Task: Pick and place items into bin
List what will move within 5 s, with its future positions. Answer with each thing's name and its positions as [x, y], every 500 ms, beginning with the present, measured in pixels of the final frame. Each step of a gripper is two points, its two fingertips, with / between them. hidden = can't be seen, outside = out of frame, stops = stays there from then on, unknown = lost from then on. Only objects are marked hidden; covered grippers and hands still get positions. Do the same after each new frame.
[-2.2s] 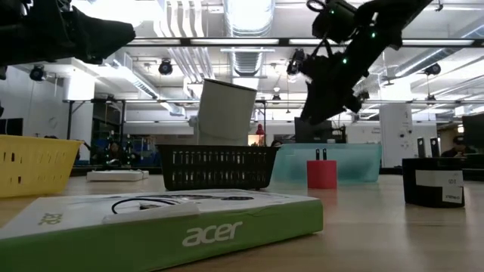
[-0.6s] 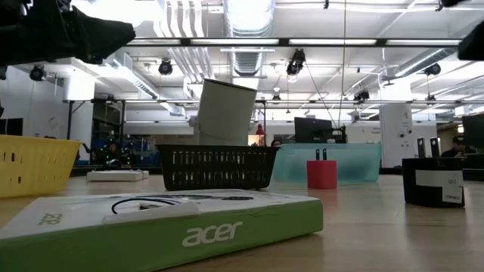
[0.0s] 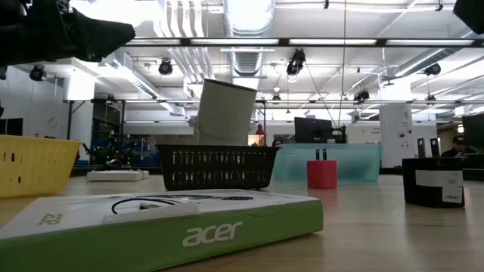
robot's right gripper: outside outside outside outside [429, 127]/[429, 127] [325, 116]/[325, 116] [302, 122]/[302, 122] [284, 103]/[286, 101] [278, 22]/[274, 31] [391, 69]/[365, 93] [435, 125]/[390, 134]

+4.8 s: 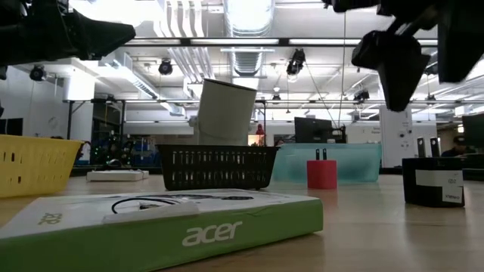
black charger with white label: [433, 180] [433, 180] [433, 180] [396, 174] [279, 136] [242, 125] hidden hidden hidden hidden hidden
red charger: [321, 173] [321, 173] [321, 173] [321, 173] [321, 173] [321, 173] [321, 173] [321, 173] [323, 173] [325, 173] [289, 137]
robot's right gripper: [444, 88]/[397, 112] [443, 158]/[395, 157] [451, 179]/[406, 172] [400, 170]/[385, 166] [268, 121]/[263, 117] [240, 121]/[242, 115] [256, 119]/[258, 111] [297, 131]/[312, 131] [319, 161]/[341, 157] [318, 173]/[337, 170] [293, 145]/[301, 146]

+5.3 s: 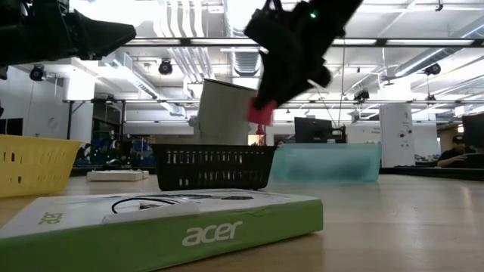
red charger: [261, 110] [248, 148] [229, 171] [219, 176] [219, 176] [219, 176] [219, 176] [219, 176] [219, 176] [219, 176] hidden
robot's left gripper: [135, 34]/[132, 33] [135, 34]/[132, 33] [135, 34]/[132, 33] [136, 36]/[133, 34] [143, 55]/[138, 46] [148, 63]/[144, 54] stops
robot's right gripper: [259, 108]/[267, 110] [227, 91]/[240, 97] [234, 22]/[218, 52] [251, 1]/[220, 33] outside/[215, 18] outside/[190, 46] [230, 185]/[184, 168] [256, 151]/[193, 155] [287, 115]/[161, 146] [265, 147]/[146, 164] [230, 204]/[140, 196]

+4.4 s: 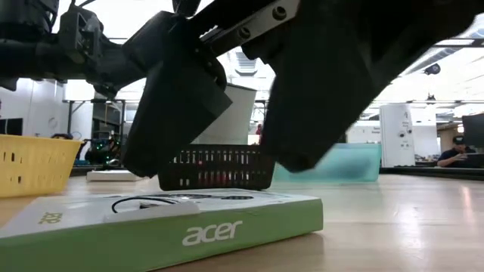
green and white Acer box: [157, 225] [161, 225] [164, 224] [196, 197] [235, 163] [228, 107] [217, 39] [222, 7] [225, 1] [225, 1] [218, 1]
robot's left gripper: [150, 62]/[147, 53] [150, 62]/[147, 52] [150, 62]/[147, 52] [150, 62]/[147, 52] [151, 62]/[147, 52] [151, 62]/[147, 53] [151, 62]/[147, 53] [150, 51]/[142, 41] [129, 0]/outside outside outside
robot's right gripper: [276, 147]/[146, 165] [231, 174]/[141, 177] [208, 230]/[146, 217] [263, 253]/[255, 252] [291, 207]/[290, 207] [251, 92]/[250, 93] outside outside outside outside outside

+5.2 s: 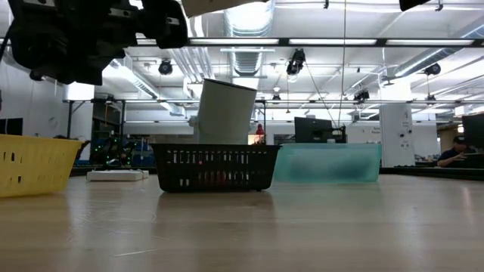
green and white Acer box: [219, 1] [214, 1] [201, 1] [194, 1] [195, 2] [195, 1] [208, 2] [216, 4] [222, 6] [219, 7] [212, 8]

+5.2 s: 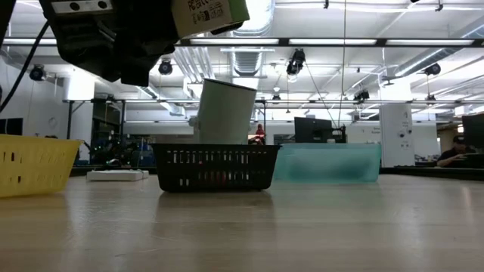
green and white Acer box: [209, 9] [206, 12] [235, 29] [186, 45] [85, 60] [32, 103] [19, 113] [17, 128] [15, 140] hidden hidden
yellow plastic basket: [30, 165] [30, 165] [30, 165] [30, 165] [30, 165] [30, 165] [33, 165] [35, 165] [38, 165] stops
robot's left gripper: outside outside outside [198, 25]/[196, 21] [93, 59]/[93, 54] [24, 92]/[26, 89] [2, 102]/[4, 100] outside outside/[4, 84] [112, 81]/[122, 74] [115, 115]/[129, 114]
robot's right gripper: outside outside [282, 16]/[268, 31] [317, 98]/[297, 96] [309, 114]/[292, 107] [285, 118]/[274, 110] [284, 119]/[274, 112] [283, 118]/[274, 112] [280, 115]/[271, 109] stops

